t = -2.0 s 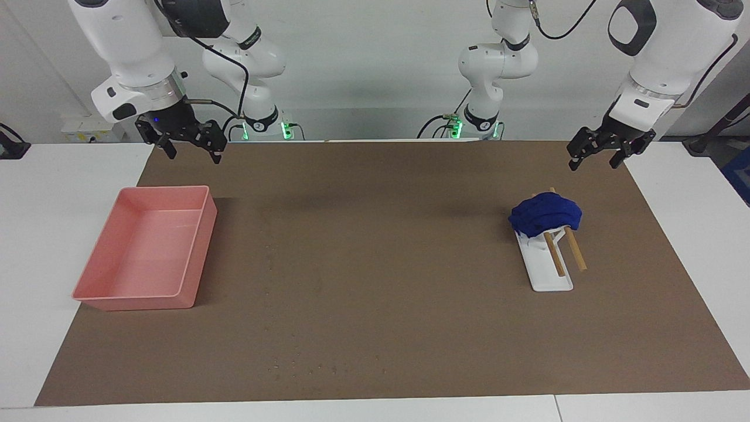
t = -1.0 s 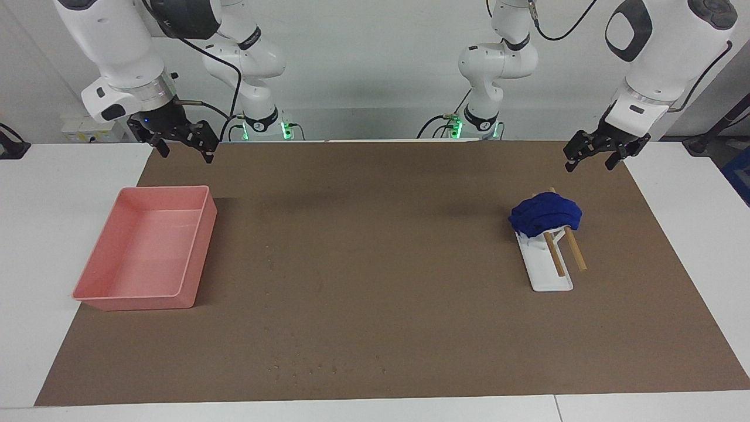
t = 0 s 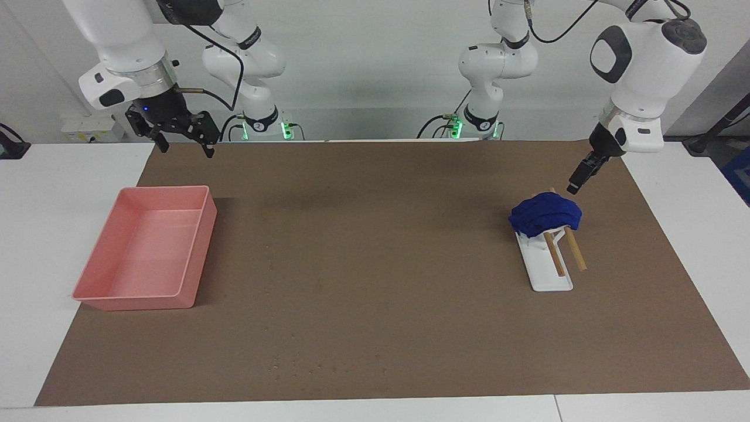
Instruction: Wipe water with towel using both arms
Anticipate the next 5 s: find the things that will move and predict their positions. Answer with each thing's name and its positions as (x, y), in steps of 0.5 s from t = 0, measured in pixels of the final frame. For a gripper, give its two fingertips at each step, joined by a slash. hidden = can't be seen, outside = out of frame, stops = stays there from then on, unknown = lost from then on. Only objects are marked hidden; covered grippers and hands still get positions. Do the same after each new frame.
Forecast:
blue towel: (545, 213) (545, 213) (545, 213) (544, 215) (546, 218) (526, 215) (482, 200) (425, 176) (384, 156) (366, 148) (362, 150)
robot's left gripper: (574, 192)/(591, 173) (571, 216)/(565, 192) (575, 228)/(563, 204) (572, 230)/(560, 206) (561, 225)/(558, 218) (538, 212)/(537, 207) (496, 197)/(494, 192) (441, 168)/(439, 163) (383, 143)/(380, 139) (370, 136)/(366, 132) (372, 142)/(368, 137)
robot's right gripper: (167, 149)/(209, 154) (169, 155)/(211, 159) (170, 155)/(213, 160) (171, 155)/(213, 160) (173, 155)/(216, 159) (187, 154)/(228, 159) (242, 150)/(274, 160) (313, 149)/(329, 169) (341, 148)/(353, 172) (344, 142)/(358, 167) (344, 142)/(356, 163)

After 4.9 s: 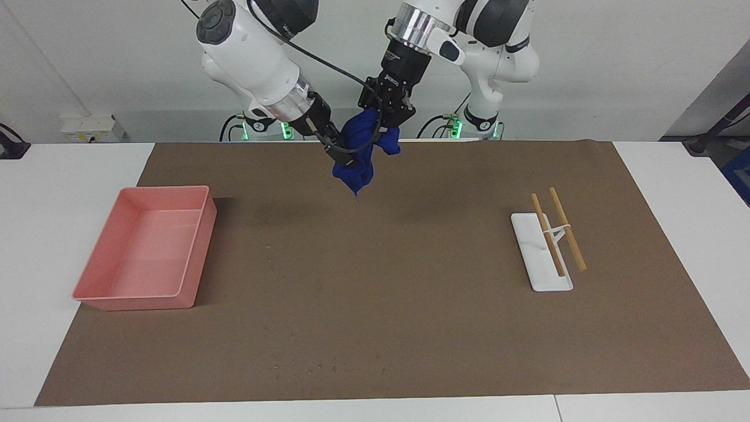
blue towel: (362, 150) (362, 151) (362, 154) (346, 170) (296, 208) (271, 265) (267, 300) (274, 279) (274, 245) (264, 214) (261, 197)
robot's left gripper: (372, 141)/(368, 137) (372, 142)/(368, 138) (374, 142)/(369, 138) (404, 161)/(385, 145) (515, 193)/(488, 168) (554, 190)/(546, 164) (568, 171)/(589, 154) (564, 169)/(595, 157) (553, 171)/(585, 159) (552, 171)/(583, 160) (570, 167)/(604, 159)
robot's right gripper: (341, 141)/(354, 165) (354, 146)/(361, 161) (358, 152)/(360, 155) (350, 159)/(352, 162) (295, 200)/(297, 202) (252, 270)/(253, 273) (261, 294)/(263, 296) (267, 268)/(270, 270) (265, 235)/(267, 236) (253, 205)/(256, 206) (253, 192)/(256, 193)

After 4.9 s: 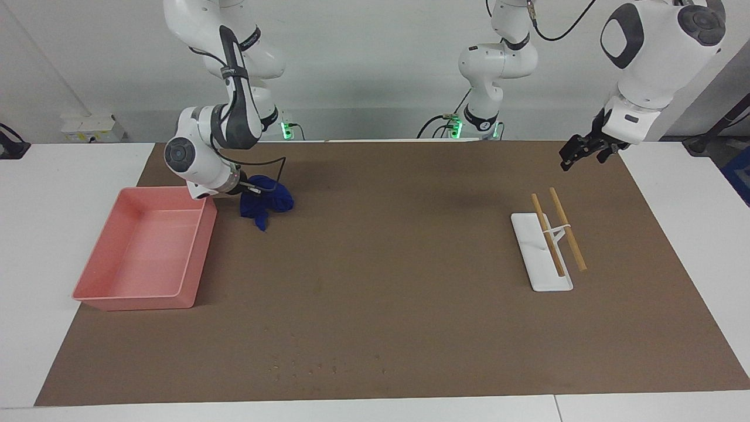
blue towel: (265, 199) (240, 184) (173, 185) (145, 222) (167, 225) (176, 226) stops
robot's left gripper: (566, 167)/(599, 159) (574, 165)/(609, 159) (561, 170)/(598, 167) (560, 171)/(597, 168) (560, 174)/(598, 172) (556, 176)/(594, 174) (554, 173)/(592, 171) (554, 166)/(592, 165) stops
robot's right gripper: (254, 192)/(257, 193) (234, 178)/(237, 179) (162, 177)/(166, 178) (135, 212)/(139, 212) (157, 216)/(164, 217) (135, 201)/(170, 205) (164, 177)/(204, 183) (174, 165)/(217, 170) (170, 153)/(213, 157) (160, 149)/(202, 155) (168, 151)/(210, 155)

